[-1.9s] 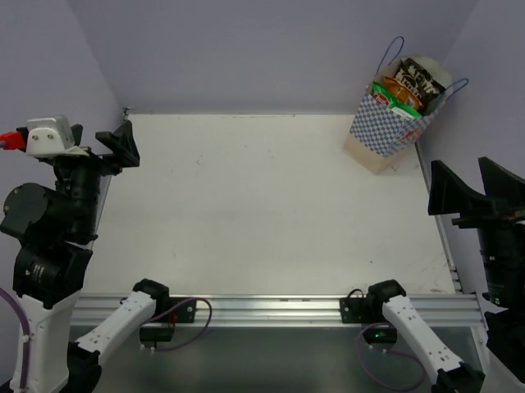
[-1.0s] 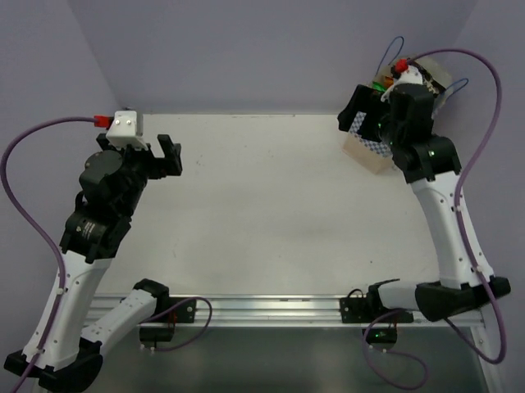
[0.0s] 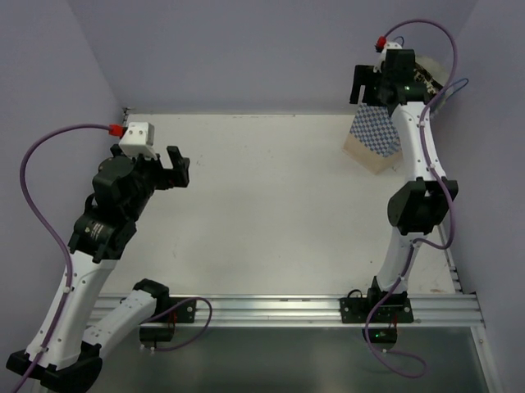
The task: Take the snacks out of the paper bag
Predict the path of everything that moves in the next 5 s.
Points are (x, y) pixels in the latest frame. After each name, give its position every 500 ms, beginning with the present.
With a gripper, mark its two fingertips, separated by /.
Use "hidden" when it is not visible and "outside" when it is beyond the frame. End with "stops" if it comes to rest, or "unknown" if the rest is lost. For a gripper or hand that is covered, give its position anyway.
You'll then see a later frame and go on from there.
blue checkered paper bag: (394, 115) (393, 115) (390, 116) (349, 140) (316, 165) (311, 170) stops
orange chip bag: hidden hidden (395, 99) (352, 129) (310, 162) (302, 168) stops
brown Kettle chip bag: (417, 84) (417, 84) (414, 86) (360, 110) (314, 136) (305, 143) (305, 143) hidden hidden hidden hidden
robot's left gripper: (154, 158)/(188, 159) (156, 163)/(190, 164) (156, 165)/(190, 167) (158, 166)/(192, 167) (163, 166)/(196, 168) (194, 152)/(222, 159) (283, 129)/(308, 152) (312, 150)/(326, 173) (306, 163)/(316, 184) (308, 163)/(319, 190) (303, 158)/(314, 185)
robot's right gripper: (352, 98)/(377, 99) (351, 97)/(369, 97) (356, 100)/(356, 100) (314, 137)/(314, 137) (280, 196)/(280, 195) (279, 198)/(300, 182) (340, 164)/(378, 162) (383, 191)/(414, 203) (370, 196)/(401, 208) (366, 198)/(397, 208) (364, 197)/(395, 208)

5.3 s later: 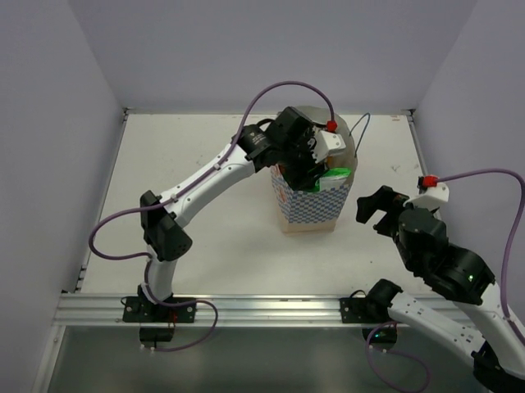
green and white chip bag: (315, 186) (307, 143) (297, 93) (240, 51) (197, 79) (194, 120) (186, 141) (182, 143) stops
robot's left gripper: (306, 170)/(313, 187) (311, 168)/(311, 168) (298, 105)/(298, 105) (207, 40)/(207, 40) (178, 78)/(178, 78) (178, 119)/(178, 119) (150, 158)/(169, 144) (120, 117)/(148, 107) (257, 95)/(284, 120) (310, 131)/(326, 158) (300, 138)/(314, 164)
robot's right gripper: (359, 198)/(390, 208) (357, 199)/(388, 208) (355, 202)/(386, 210) (353, 202)/(383, 210) (345, 203)/(375, 207) (340, 205)/(370, 207) (334, 205)/(364, 206) (339, 204)/(370, 205) stops

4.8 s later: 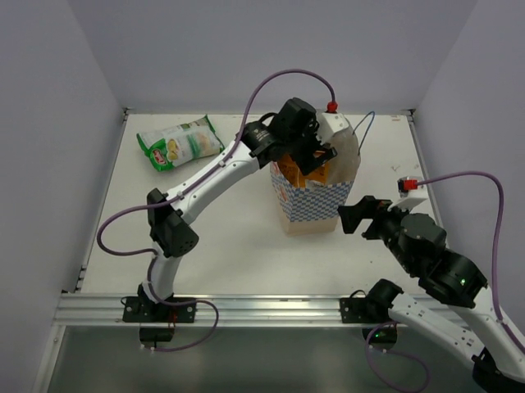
orange chip bag: (304, 171) (304, 171) (304, 171) (304, 171) (304, 171) (304, 171) (304, 171) (304, 171) (304, 170) (304, 167) (265, 136)
robot's left gripper: (303, 139)/(318, 164) (300, 142)/(313, 166) (298, 144)/(311, 169) (297, 146)/(311, 169) (298, 148)/(313, 171) (299, 150)/(312, 174) (301, 148)/(314, 172) (303, 141)/(315, 166) (311, 156)/(314, 164) (312, 151)/(312, 151) (298, 74)/(298, 74)
robot's right gripper: (339, 207)/(368, 207) (335, 205)/(365, 205) (336, 197)/(365, 197) (361, 137)/(395, 147) (357, 137)/(389, 148) (353, 142)/(384, 153) (351, 151)/(382, 161) (349, 157)/(380, 165) (348, 157)/(379, 165) (353, 164)/(384, 172) (356, 176)/(386, 183)

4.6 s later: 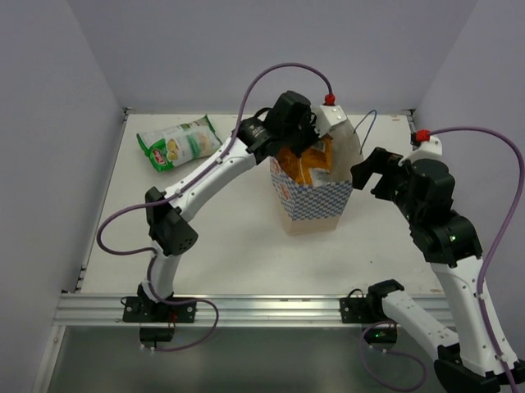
blue checkered paper bag: (314, 170) (313, 170) (312, 170) (311, 170) (311, 170) (311, 170) (311, 170) (312, 170) (312, 170) (299, 180) (285, 191)
orange chip bag: (304, 162) (255, 130) (206, 98) (183, 111) (200, 167) (207, 196) stops
brown Kettle chip bag: hidden hidden (300, 165) (300, 165) (300, 165) (300, 165) (300, 165) (301, 166) (302, 167) (293, 173) (282, 180)
brown Kettle chip bag: hidden hidden (297, 187) (297, 187) (297, 187) (297, 187) (297, 187) (298, 187) (298, 187) (282, 190) (262, 193)
robot's left gripper: (312, 142)/(312, 142) (283, 52)/(283, 52) (188, 35)/(188, 35) (198, 97)/(198, 97) (181, 178)/(182, 177) (166, 174)/(190, 161) (232, 177)/(257, 173) (259, 173)/(284, 169) (274, 172)/(276, 172) (269, 155)/(270, 155) (261, 153)/(261, 153)
robot's right gripper: (354, 167)/(385, 174) (355, 178)/(385, 184) (353, 185)/(382, 190) (348, 187)/(378, 191) (343, 190)/(371, 192) (345, 175)/(376, 172) (318, 151)/(349, 139) (297, 165)/(323, 150) (301, 161)/(328, 147) (294, 166)/(320, 149) (278, 191)/(303, 175)

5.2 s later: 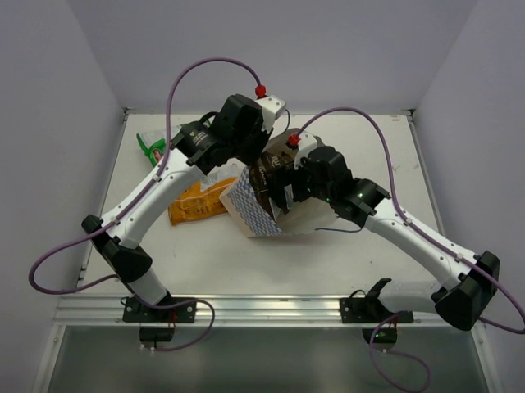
blue checkered paper bag: (284, 189) (284, 191) (286, 193) (281, 193) (273, 193) (271, 194) (271, 195) (273, 195) stops
brown Kettle chip bag: (280, 179) (280, 182) (280, 185) (298, 165) (326, 132) (329, 103) (332, 71) (351, 102) (371, 137) (361, 133) (354, 138)
brown Kettle chip bag: (261, 193) (260, 196) (258, 199) (261, 212) (257, 221) stops
robot's left gripper: (261, 154)/(261, 154) (258, 158)/(258, 158) (258, 161)/(259, 162) (255, 168)/(255, 168) (235, 180)/(236, 180) (229, 183)/(229, 183) (231, 187)/(232, 187) (234, 185)/(234, 185) stops
robot's right gripper: (270, 191)/(296, 178) (270, 186)/(296, 175) (280, 185)/(283, 183) (302, 166)/(302, 166) (346, 125)/(346, 124) (369, 94)/(370, 94) (351, 61)/(351, 61) (361, 81)/(361, 82) (377, 113)/(377, 113) (349, 113)/(356, 115) (332, 130)/(348, 134)

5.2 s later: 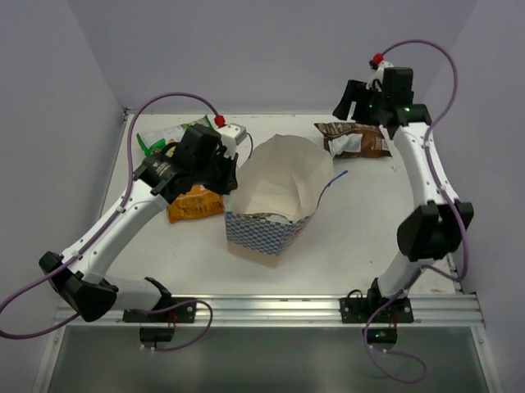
blue checkered paper bag: (276, 196) (284, 199) (281, 202) (273, 212) (261, 218) (262, 219) (262, 221) (262, 219) (256, 210) (263, 207) (258, 203)
brown Kettle chip bag: (259, 224) (261, 220) (254, 220) (245, 225) (235, 228) (239, 231) (237, 234) (238, 228) (258, 204) (318, 166) (375, 137)
robot's left gripper: (236, 185)/(236, 185) (239, 171)/(239, 171) (240, 169)/(240, 169) (233, 172)/(233, 173) (229, 181)/(230, 181) (231, 177)/(231, 177) (231, 175)/(232, 176) (231, 175)/(231, 175) (232, 172)/(232, 172) (233, 178)/(234, 178) (218, 187)/(218, 187)
robot's right gripper: (334, 113)/(355, 117) (313, 150)/(338, 128) (261, 214)/(281, 195) (244, 226)/(266, 210) (235, 236)/(257, 221) (222, 231)/(245, 214) (216, 243)/(240, 227) (232, 233)/(234, 232) (262, 204)/(262, 204) (326, 157)/(326, 157) (380, 125)/(380, 125)

